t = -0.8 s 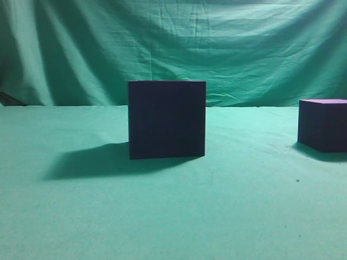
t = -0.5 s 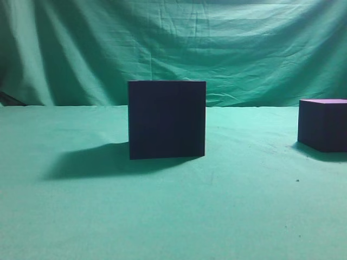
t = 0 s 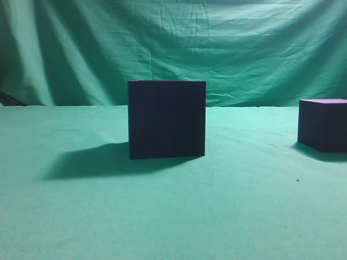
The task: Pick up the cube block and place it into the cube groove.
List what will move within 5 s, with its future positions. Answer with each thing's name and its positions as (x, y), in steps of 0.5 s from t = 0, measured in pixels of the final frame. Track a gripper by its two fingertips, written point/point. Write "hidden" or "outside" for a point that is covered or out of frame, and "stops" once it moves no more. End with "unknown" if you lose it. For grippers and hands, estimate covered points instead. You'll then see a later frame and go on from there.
small purple cube: (326, 125) (326, 125) (326, 125) (326, 125) (326, 125) (326, 125) (311, 104) (245, 35) (157, 33) (161, 50) (166, 52)
robot gripper: outside outside outside outside outside (302, 102)/(346, 101) (294, 100)/(335, 99) (221, 30)/(274, 32) (127, 18)/(187, 29) (131, 41)/(189, 47) (137, 44)/(194, 48)

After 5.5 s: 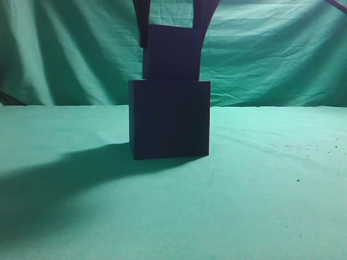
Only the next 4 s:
small purple cube: (172, 54) (172, 77) hidden hidden hidden hidden hidden hidden hidden
robot gripper: (143, 47)/(199, 50) (138, 65)/(195, 67) (119, 44)/(189, 47) outside outside outside outside outside outside

